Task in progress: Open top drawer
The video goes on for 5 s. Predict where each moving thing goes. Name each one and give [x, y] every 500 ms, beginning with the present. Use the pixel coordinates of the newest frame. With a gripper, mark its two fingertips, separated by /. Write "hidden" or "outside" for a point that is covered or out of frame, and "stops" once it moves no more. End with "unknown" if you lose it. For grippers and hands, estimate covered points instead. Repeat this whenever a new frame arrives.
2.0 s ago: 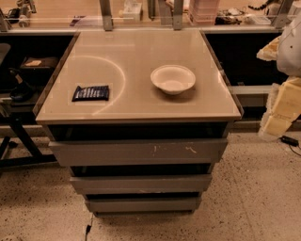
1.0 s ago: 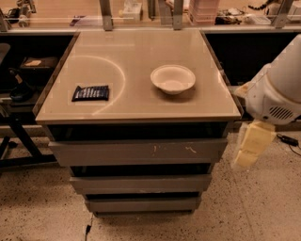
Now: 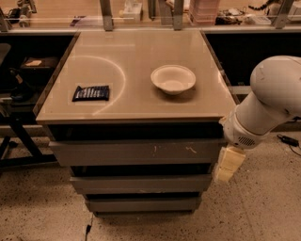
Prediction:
gray top drawer: [139, 141] [139, 141] [139, 141] [139, 141] [139, 141] [139, 141] [139, 141] [139, 142] [139, 143] [139, 146] [138, 151]
robot gripper: [219, 182]/[220, 121] [213, 191]/[214, 128] [206, 193]/[208, 131] [198, 190]/[203, 132] [190, 189]/[196, 135] [190, 185]/[195, 136] [188, 182]/[193, 138] [188, 176]/[192, 145] [188, 170]/[191, 151] [189, 164]/[191, 153] [190, 171]/[192, 158]

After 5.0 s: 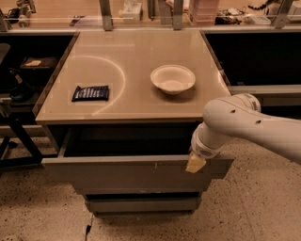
gray top drawer: [138, 151] [138, 153] [139, 156] [139, 159] [139, 161] [139, 161] [139, 162] [138, 165] [138, 168] [139, 169] [139, 170]
robot gripper: [190, 171]/[192, 158] [192, 175]/[194, 161] [197, 182]/[198, 169] [199, 187]/[200, 173] [201, 192]/[201, 177] [201, 193]/[201, 178] [201, 195]/[202, 180] [202, 200]/[203, 185] [204, 206]/[205, 190] [204, 208]/[205, 192] [206, 212]/[206, 196]

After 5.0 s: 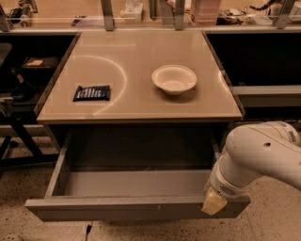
gray top drawer: [139, 170] [139, 172] [139, 173] [138, 174] [138, 175] [139, 176] [139, 177] [139, 178] [138, 179] stops
robot gripper: [206, 212]/[206, 196] [207, 215]/[208, 199] [208, 218]/[209, 202] [207, 220]/[208, 203] [209, 222]/[210, 206] [210, 225]/[211, 208] [210, 226]/[211, 209] [212, 229]/[213, 212] [212, 231]/[213, 214] [213, 233]/[213, 216] [213, 235]/[214, 218]

